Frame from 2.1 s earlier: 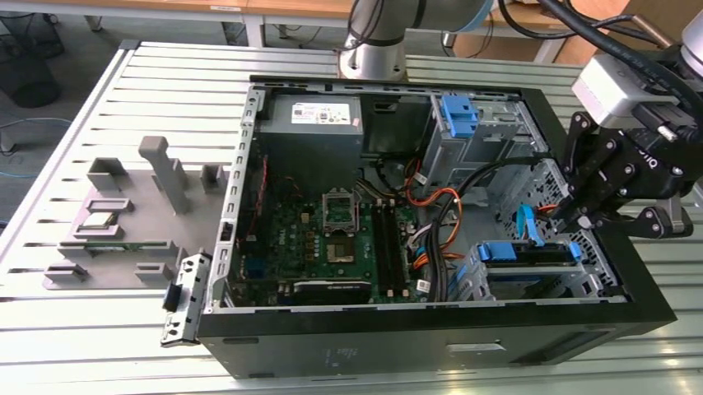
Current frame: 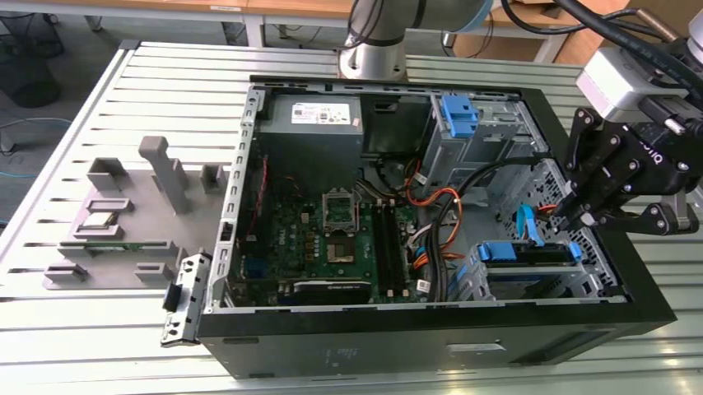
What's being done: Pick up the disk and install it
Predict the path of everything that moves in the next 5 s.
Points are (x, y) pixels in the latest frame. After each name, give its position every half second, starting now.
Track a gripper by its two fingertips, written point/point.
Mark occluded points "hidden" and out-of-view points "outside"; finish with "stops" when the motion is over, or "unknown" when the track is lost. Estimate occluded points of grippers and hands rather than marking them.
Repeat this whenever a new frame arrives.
gripper: (566, 214)/(573, 225) (566, 213)/(573, 225) (567, 213)/(574, 225) (569, 213)/(576, 224) (573, 213)/(580, 224) (578, 212)/(585, 224) (582, 210)/(588, 222) (585, 208)/(592, 219) stops

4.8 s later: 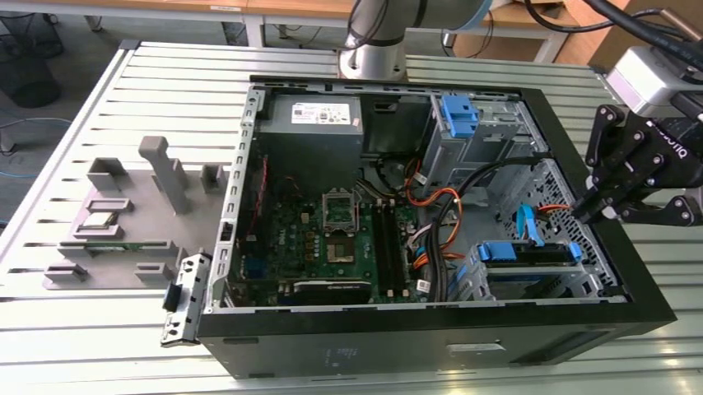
gripper: (587, 207)/(594, 218) (588, 207)/(594, 218) (589, 205)/(596, 216) (587, 203)/(594, 213) (584, 199)/(591, 210) (582, 198)/(588, 208) (581, 198)/(588, 208) (581, 198)/(588, 208) stops

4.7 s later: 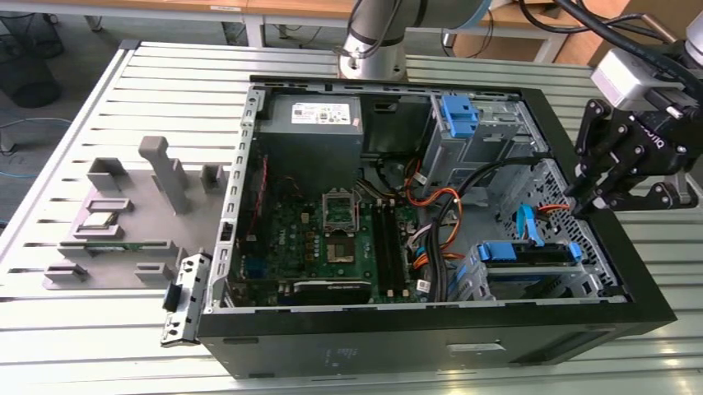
gripper: (577, 193)/(587, 209) (580, 193)/(589, 209) (583, 195)/(592, 211) (582, 199)/(592, 214) (582, 199)/(592, 214) (578, 200)/(587, 215) (576, 201)/(585, 217) (576, 202)/(586, 217) (578, 205)/(587, 220) stops

